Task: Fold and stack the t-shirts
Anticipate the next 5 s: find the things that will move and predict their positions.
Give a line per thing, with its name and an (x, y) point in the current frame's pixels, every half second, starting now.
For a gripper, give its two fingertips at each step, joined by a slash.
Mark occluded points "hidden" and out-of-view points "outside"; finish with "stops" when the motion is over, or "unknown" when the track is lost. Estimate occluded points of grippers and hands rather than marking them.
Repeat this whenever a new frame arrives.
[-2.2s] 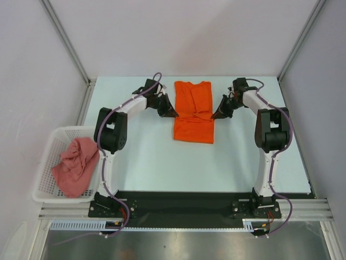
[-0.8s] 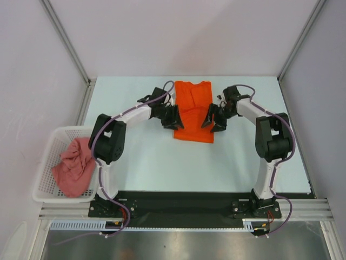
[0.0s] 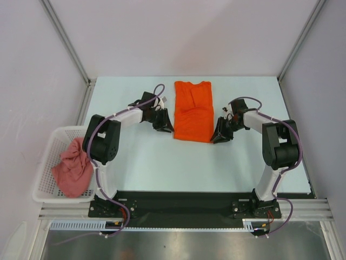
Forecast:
orange t-shirt: (194, 112) (194, 112) (194, 112) (194, 115) (200, 126) stops
robot's left gripper: (172, 131)/(174, 131) (174, 135)/(176, 134) (177, 133)/(177, 133) (174, 138)/(174, 138) (172, 151)/(174, 151) (179, 136)/(182, 135) (192, 128)/(194, 127) (183, 121)/(187, 119) (173, 148)/(180, 140) (180, 158)/(184, 151) (181, 159)/(184, 151)
robot's right gripper: (211, 141)/(214, 142) (212, 141)/(215, 142) (210, 141)/(215, 144) (214, 144)/(214, 144) (222, 157)/(223, 158) (217, 134)/(219, 135) (210, 126)/(210, 126) (218, 119)/(218, 120) (224, 137)/(231, 147) (220, 157)/(225, 165) (220, 153)/(222, 160)

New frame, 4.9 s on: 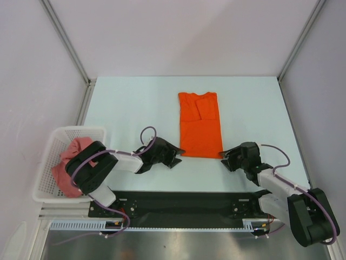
orange t-shirt: (201, 126) (201, 126) (201, 127) (200, 132) (201, 127) (200, 122) (200, 116) (199, 115) stops
robot's left gripper: (181, 159)/(184, 151) (183, 157)/(185, 151) (183, 156)/(184, 153) (181, 163)/(181, 163) (188, 142)/(188, 142) (182, 118)/(182, 118) (185, 101)/(185, 101) (184, 99)/(184, 99) (180, 94)/(182, 91) (181, 95)/(185, 92) (184, 103)/(188, 100)
robot's right gripper: (220, 153)/(222, 160) (222, 154)/(223, 159) (222, 156)/(222, 157) (223, 165)/(223, 165) (226, 157)/(226, 157) (221, 113)/(221, 113) (221, 99)/(221, 99) (218, 98)/(218, 98) (219, 95)/(221, 98) (207, 95)/(210, 99) (211, 99)/(213, 103)

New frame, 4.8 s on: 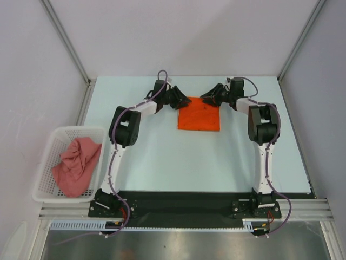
orange t-shirt: (199, 114) (199, 114) (199, 115) (200, 115) (200, 115) (200, 115) (203, 115) (230, 107) (254, 98) (264, 93) (266, 90)
robot's left gripper: (188, 104)/(191, 101) (178, 99)/(183, 96) (189, 127)/(193, 126) (187, 118)/(192, 116) (173, 127)/(179, 125) (160, 135)/(167, 134) (154, 136)/(161, 134) (158, 140)/(164, 138) (160, 148)/(166, 145) (160, 149)/(166, 146) (158, 151)/(164, 148)
robot's right gripper: (202, 97)/(203, 101) (218, 97)/(220, 102) (206, 129)/(207, 131) (210, 114)/(212, 117) (214, 113)/(218, 120) (212, 102)/(220, 109) (212, 112)/(213, 112) (246, 102)/(246, 102) (271, 97)/(271, 97) (280, 87)/(280, 87) (273, 85)/(286, 85)

